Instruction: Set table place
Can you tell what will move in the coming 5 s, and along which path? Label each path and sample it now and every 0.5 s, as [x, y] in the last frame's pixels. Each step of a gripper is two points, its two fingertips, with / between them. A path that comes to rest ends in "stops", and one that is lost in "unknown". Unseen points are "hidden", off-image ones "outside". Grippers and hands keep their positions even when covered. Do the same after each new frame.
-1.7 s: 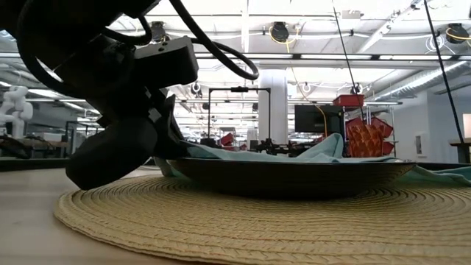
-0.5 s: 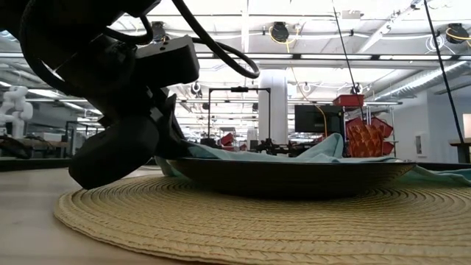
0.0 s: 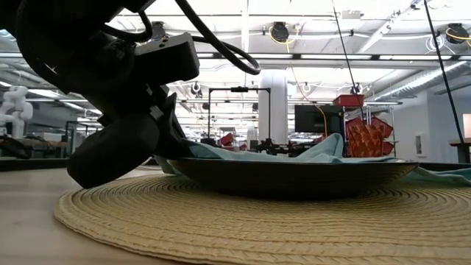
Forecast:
light teal cloth napkin: [302, 158] [302, 158] [302, 158] [287, 153] [283, 90] [220, 81] [217, 63] [234, 66] [246, 81] [251, 96] [260, 98]
dark shallow plate: [294, 178] [300, 179] [305, 179] stops
robot's left gripper: [192, 159]/[192, 159] [193, 159]/[193, 159] [196, 158]/[196, 158] [196, 136]/[196, 136] [190, 8]/[190, 8] outside outside outside [191, 5]/[191, 5] [191, 31]/[191, 31] [194, 25]/[194, 25]
robot's right gripper: outside outside outside [469, 160]/[469, 160] [403, 12]/[403, 12] outside outside outside outside [311, 18]/[311, 18] [338, 20]/[338, 20]

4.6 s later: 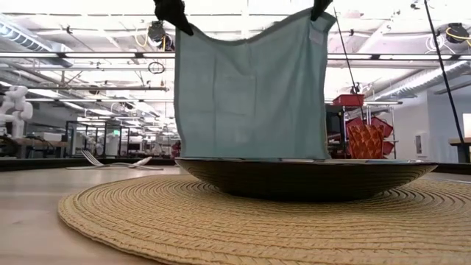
light teal cloth napkin: [252, 99] [262, 97] [271, 95] [281, 93] [282, 112] [284, 126] [290, 129] [299, 146] [287, 155] stops
robot's left gripper: [192, 34]/[192, 34] [192, 22]/[192, 22] [175, 21]/[175, 21] [162, 50]/[162, 50] [145, 54]/[145, 54] [126, 78]/[126, 78] [115, 81]/[115, 81] [100, 70]/[78, 62] [103, 69]/[67, 53] [65, 143]/[15, 142] [53, 190]/[0, 199]
robot's right gripper: [313, 21]/[313, 21] [345, 20]/[345, 20] [374, 11]/[374, 11] [416, 0]/[416, 0] [432, 35]/[432, 35] [459, 72]/[459, 72] outside outside outside outside outside

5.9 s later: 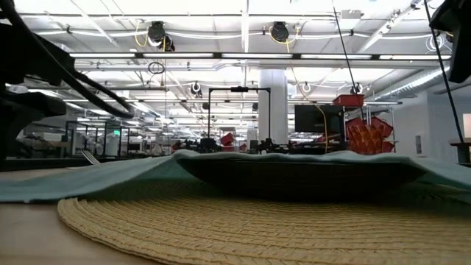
light teal cloth napkin: [254, 168] [254, 167] [254, 167] [254, 167] [254, 167] [254, 167] [252, 166] [252, 162] [261, 144] [260, 111] [259, 103]
dark shallow plate: [305, 179] [305, 179] [305, 179] [305, 179] [305, 179] [305, 179] [300, 178] [295, 177] stops
robot's left gripper: outside [8, 168]/outside outside outside outside outside outside outside [19, 105]/[19, 105] [88, 51]/[88, 51] [135, 48]/[135, 48]
robot's right gripper: outside/[460, 81] outside outside outside outside outside outside outside outside [441, 32]/[441, 32] [375, 36]/[375, 36]

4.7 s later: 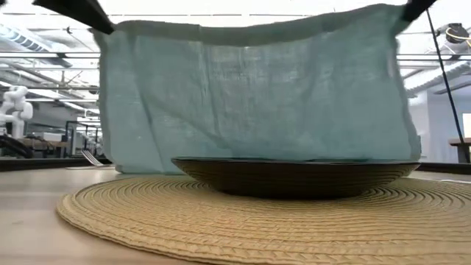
light teal cloth napkin: [259, 98] [259, 107] [270, 128] [267, 142] [265, 146] [263, 150] [262, 154] [262, 155] [262, 157] [261, 161] [261, 161]
robot's left gripper: [113, 34]/[113, 34] [146, 64]/[146, 64] [184, 90]/[184, 90] [196, 102]/[196, 102] [188, 111]/[188, 111] [187, 128]/[187, 128] [185, 129]/[185, 129] [191, 131]/[191, 131] [188, 132]/[188, 132] [181, 129]/[183, 136] [156, 118]/[161, 114]
robot's right gripper: [407, 20]/[407, 20] [377, 55]/[377, 55] [376, 85]/[376, 85] [360, 98]/[360, 98] [346, 106]/[346, 106] [341, 111]/[341, 111] [341, 129]/[341, 129] [344, 135]/[344, 135] [346, 135]/[347, 134] [351, 135]/[356, 130] [366, 115]/[372, 119]

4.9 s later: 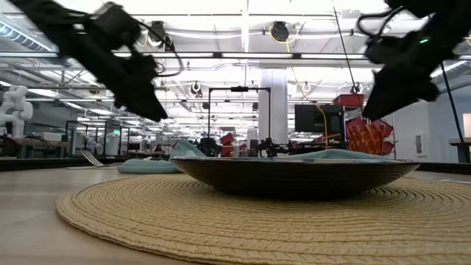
robot's left gripper: [162, 121]/[167, 119] [128, 150]/[133, 140] [118, 158]/[123, 148] [119, 160]/[124, 149] [121, 159]/[126, 149] [124, 158]/[128, 147] [134, 163]/[138, 155] [130, 169]/[130, 168] [134, 159]/[134, 159] [127, 158]/[127, 158] [126, 160]/[126, 160]
robot's right gripper: [364, 119]/[369, 121] [388, 137]/[393, 141] [404, 152]/[409, 155] [404, 154]/[409, 158] [391, 167]/[396, 169] [386, 161]/[386, 161] [386, 161]/[386, 161] [395, 168]/[395, 168] [411, 168]/[411, 168] [412, 160]/[413, 161] [408, 139]/[411, 143]

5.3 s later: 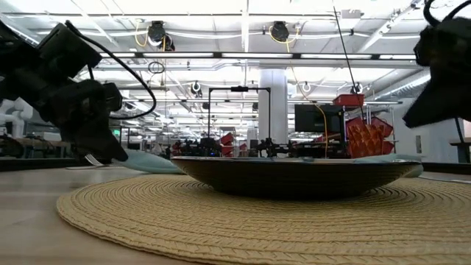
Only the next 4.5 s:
light teal cloth napkin: [268, 164] [268, 163] [268, 163] [268, 163] [268, 163] [268, 163] [270, 162] [271, 161] [272, 158] [276, 155]
robot's left gripper: [124, 159]/[124, 159] [122, 150]/[122, 150] [125, 146]/[125, 146] [123, 148]/[123, 148] [122, 148]/[122, 148] [123, 148]/[123, 148] [124, 141]/[124, 141] [147, 123]/[147, 123] [170, 121]/[170, 121] [210, 92]/[210, 92]
robot's right gripper: [407, 123]/[409, 128] [368, 86]/[370, 92] [330, 102]/[332, 107] [249, 105]/[250, 109] [204, 130]/[206, 132] [188, 136]/[190, 138] [196, 146]/[198, 149] [201, 126]/[203, 129] [212, 34]/[212, 36] outside

